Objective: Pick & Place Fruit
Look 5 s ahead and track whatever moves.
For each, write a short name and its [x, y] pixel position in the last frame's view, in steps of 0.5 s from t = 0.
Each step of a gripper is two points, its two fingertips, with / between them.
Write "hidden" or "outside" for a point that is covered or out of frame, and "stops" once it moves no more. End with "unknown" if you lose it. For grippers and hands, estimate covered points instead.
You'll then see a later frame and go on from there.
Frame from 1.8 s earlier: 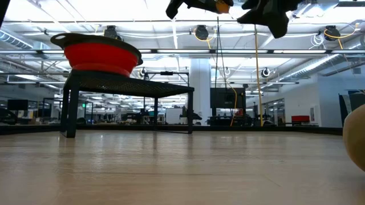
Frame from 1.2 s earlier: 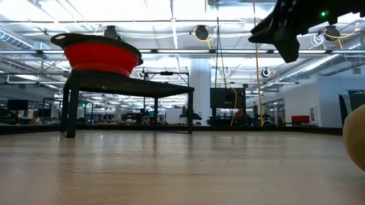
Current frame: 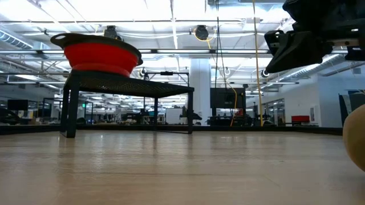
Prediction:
small orange fruit: hidden hidden hidden hidden hidden hidden hidden hidden [165, 3] [144, 39] [105, 36]
robot's left gripper: outside outside outside outside outside outside outside outside [167, 0]/outside [146, 42]/[151, 41] [103, 43]/[109, 42]
robot's right gripper: [267, 71]/[267, 71] [270, 77]/[270, 77] [281, 79]/[281, 79] [279, 49]/[279, 49] [273, 21]/[273, 21] [290, 12]/[290, 12] [300, 14]/[300, 14] [295, 28]/[295, 28] [295, 32]/[295, 32] [293, 36]/[293, 36] [293, 35]/[293, 35]

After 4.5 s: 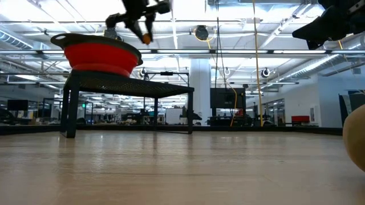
small orange fruit: [147, 39] [105, 36] hidden hidden hidden hidden hidden hidden hidden hidden hidden
robot's left gripper: [148, 41]/[153, 40] [105, 42]/[111, 42] [96, 51]/[102, 51] [94, 54]/[100, 55] [92, 55]/[99, 56] [90, 55]/[101, 56] [98, 46]/[110, 45] [136, 24]/[138, 22] outside outside outside

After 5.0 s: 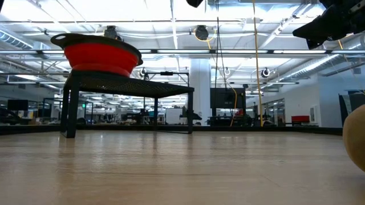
robot's right gripper: [293, 35]/[293, 35] [293, 35]/[293, 35] [292, 8]/[292, 8] outside outside outside outside outside outside outside outside

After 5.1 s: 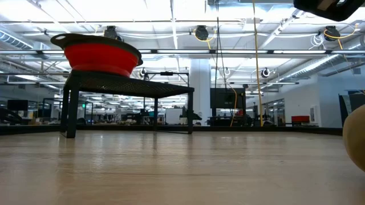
yellow-brown pear: [362, 138] [362, 138] [362, 138] [362, 138] [362, 138] [349, 117] [318, 65] [287, 12] hidden hidden hidden
robot's right gripper: outside outside outside/[343, 42] outside/[348, 112] outside outside outside [357, 23]/[329, 56] outside outside outside

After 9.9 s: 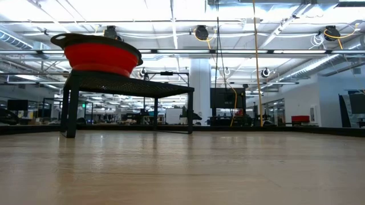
yellow-brown pear: hidden hidden hidden hidden [174, 9] [149, 16] [116, 29] [102, 36] hidden hidden hidden
robot's left gripper: outside outside outside outside [175, 9]/outside [147, 22]/[158, 12] [113, 31]/[125, 27] [96, 39]/[108, 38] [99, 50]/[110, 50] [99, 50]/[109, 50] [97, 53]/[108, 52]

